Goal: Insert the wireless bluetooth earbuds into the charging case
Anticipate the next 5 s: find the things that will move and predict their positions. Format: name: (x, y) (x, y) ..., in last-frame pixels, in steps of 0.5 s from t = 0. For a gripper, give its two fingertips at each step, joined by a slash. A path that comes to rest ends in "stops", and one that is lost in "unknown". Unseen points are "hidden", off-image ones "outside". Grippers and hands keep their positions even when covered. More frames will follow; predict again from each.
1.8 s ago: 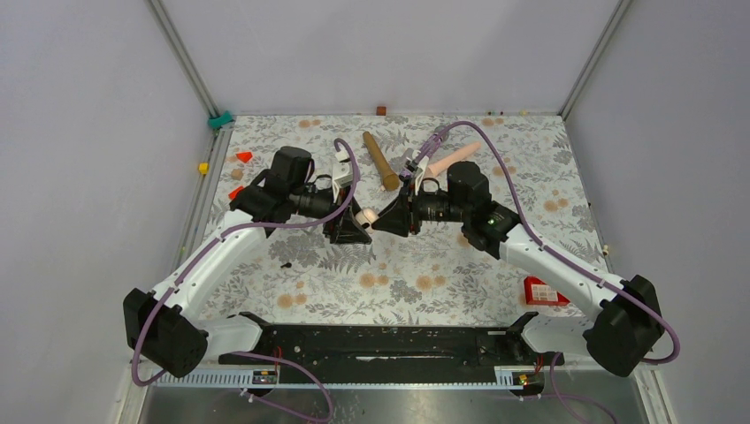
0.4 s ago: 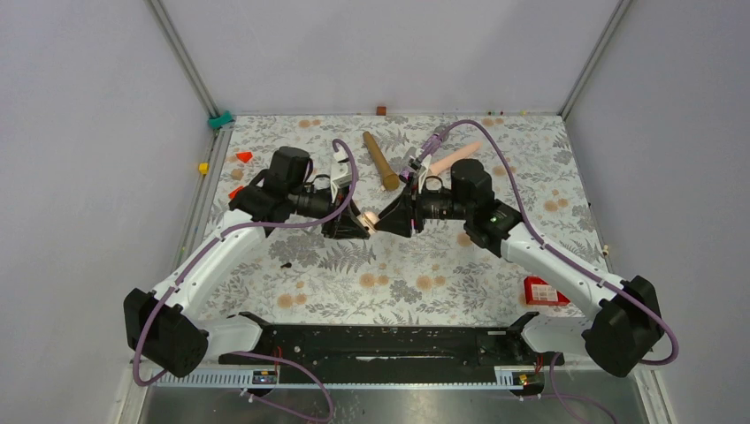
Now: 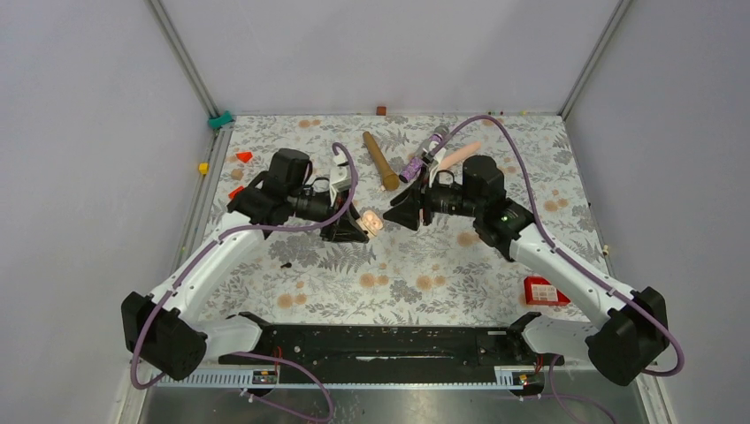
pink earbud charging case: (370, 221) (351, 206) (318, 197) (319, 208) (317, 211) (315, 211) (313, 211) (313, 211) (313, 212) stops
robot's left gripper: (369, 231)/(369, 238) (351, 214)/(352, 222) (320, 203)/(322, 211) (322, 218)/(323, 225) (318, 217)/(320, 224) (317, 216)/(319, 224) (316, 216)/(317, 223) (315, 218)/(317, 225) stops
robot's right gripper: (384, 214)/(391, 202) (385, 178)/(397, 163) (358, 176)/(370, 168) (363, 184)/(377, 178) (369, 191)/(384, 184) (367, 191)/(385, 185) (365, 192)/(380, 187) (355, 196)/(370, 192) (358, 191)/(373, 186) (359, 190)/(379, 186) (372, 188)/(386, 187)

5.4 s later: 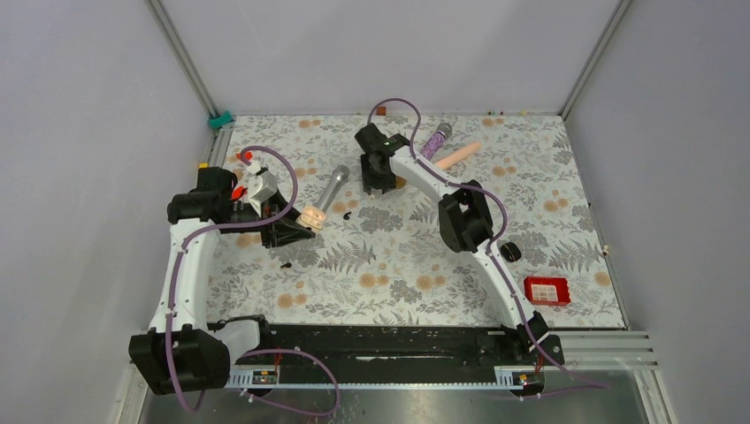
pink earbud charging case: (311, 218) (311, 215) (311, 211) (312, 208) (315, 211) (320, 215) (317, 205) stops
pink earbud: (371, 193) hidden hidden hidden (403, 227) (403, 227) (403, 227) hidden hidden hidden hidden
robot's left gripper: (314, 224)/(315, 232) (314, 225)/(315, 233) (314, 222)/(315, 229) (316, 214)/(316, 220) (316, 216)/(316, 224) (320, 222)/(322, 231) (318, 205)/(322, 213) stops
robot's right gripper: (370, 193)/(383, 192) (370, 196)/(375, 195) (384, 205)/(389, 204) (409, 227)/(413, 227) (398, 226)/(411, 225) (398, 214)/(424, 199) (397, 223)/(415, 210) (395, 233)/(410, 223) (394, 231)/(405, 224) (393, 235)/(401, 231) (394, 237)/(401, 235)

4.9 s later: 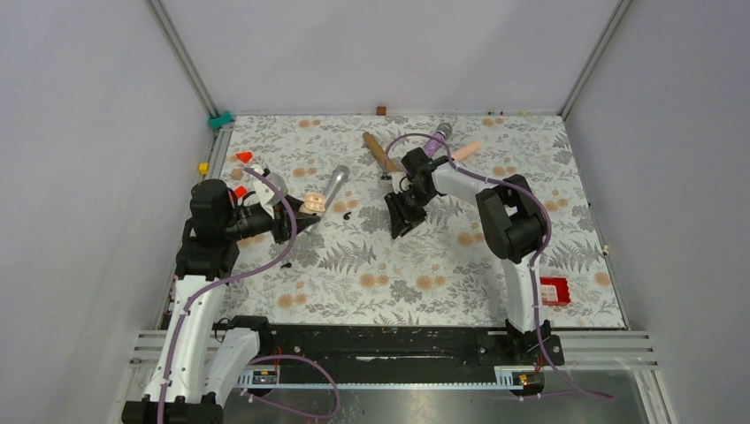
pink earbud charging case: (313, 204) (313, 204) (314, 202) (317, 201) (332, 213) (336, 223) (341, 233) stops
robot's left gripper: (316, 208)/(319, 215) (316, 208)/(320, 216) (316, 208)/(320, 215) (320, 206)/(323, 213) (339, 227)/(341, 236) (343, 237)/(344, 246) stops
robot's right gripper: (394, 237)/(401, 235) (396, 236)/(400, 235) (400, 229)/(403, 228) (409, 185)/(412, 182) (383, 197)/(386, 193) (361, 226)/(363, 221) (350, 225)/(352, 221) stops

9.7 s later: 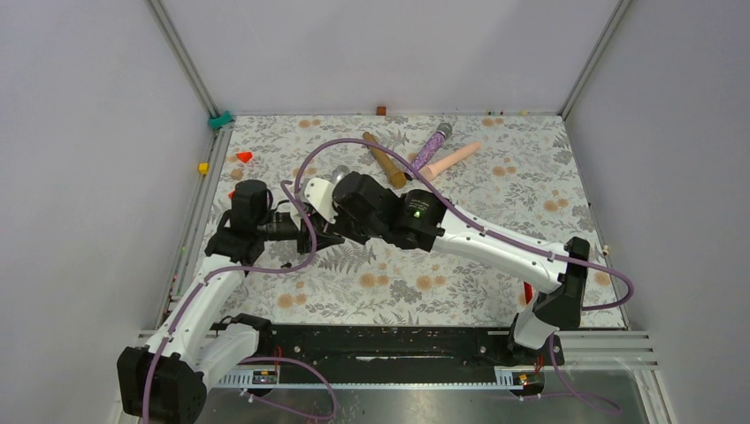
pink earbud charging case: (339, 230) (339, 228) (339, 227) (340, 225) (342, 215) (340, 207) (333, 203) stops
pink earbud: hidden hidden hidden (340, 228) (342, 218) (340, 210) (333, 206) stops
robot's left gripper: (344, 231)/(345, 239) (345, 236)/(346, 244) (342, 235)/(343, 243) (341, 228)/(342, 236) (351, 214)/(352, 223) (346, 209)/(347, 217) stops
robot's right gripper: (342, 227)/(344, 220) (337, 227)/(341, 215) (336, 225)/(345, 199) (354, 208)/(369, 178) (357, 211)/(370, 178) (388, 232)/(402, 197) (461, 256)/(472, 226) (508, 298)/(507, 268) (512, 303)/(509, 277) (513, 310)/(504, 286) (509, 311)/(498, 290)

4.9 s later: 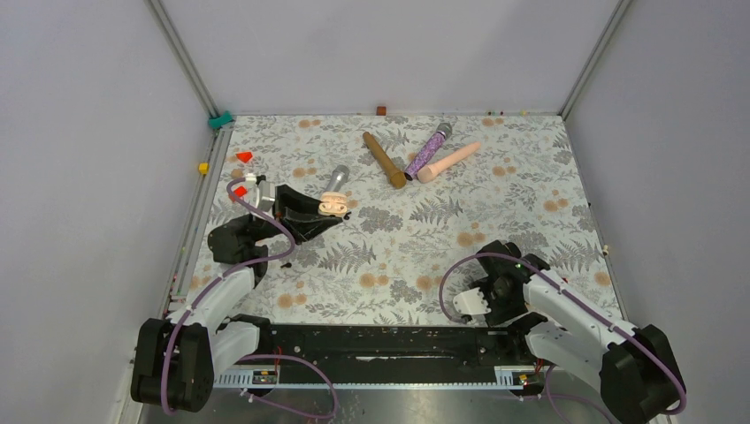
robot's right gripper: (510, 310)/(499, 289) (503, 314)/(493, 300) (499, 307)/(495, 302) (473, 285)/(471, 280) (431, 235)/(433, 231) (426, 233)/(429, 230) (421, 240)/(433, 228) (440, 241)/(439, 228) (429, 239)/(421, 226) (432, 237)/(423, 228) (426, 234)/(424, 231)

